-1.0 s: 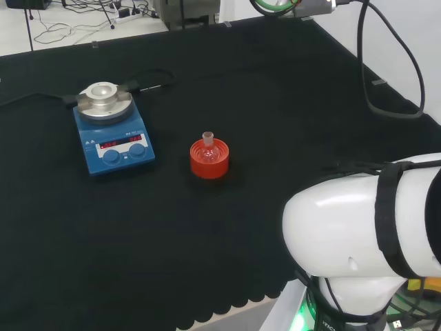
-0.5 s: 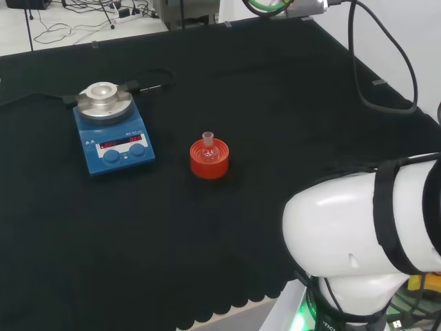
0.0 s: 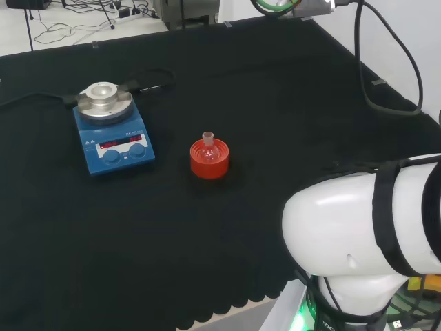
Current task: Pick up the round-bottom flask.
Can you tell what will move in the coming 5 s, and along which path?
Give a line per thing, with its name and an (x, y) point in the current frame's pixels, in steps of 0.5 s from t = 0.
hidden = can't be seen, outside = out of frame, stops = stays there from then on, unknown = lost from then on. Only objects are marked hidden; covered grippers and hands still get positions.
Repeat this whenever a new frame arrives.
robot's hand: outside outside (245, 16) (239, 59) (221, 89) (216, 114) (213, 130) (210, 133) (209, 136) stops

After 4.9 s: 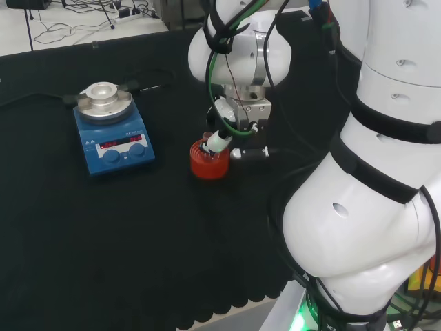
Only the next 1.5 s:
clear glass round-bottom flask: (209, 149) (209, 149) (209, 148) (204, 130)
robot's hand: (209, 139) (209, 139) (212, 138) (209, 126)

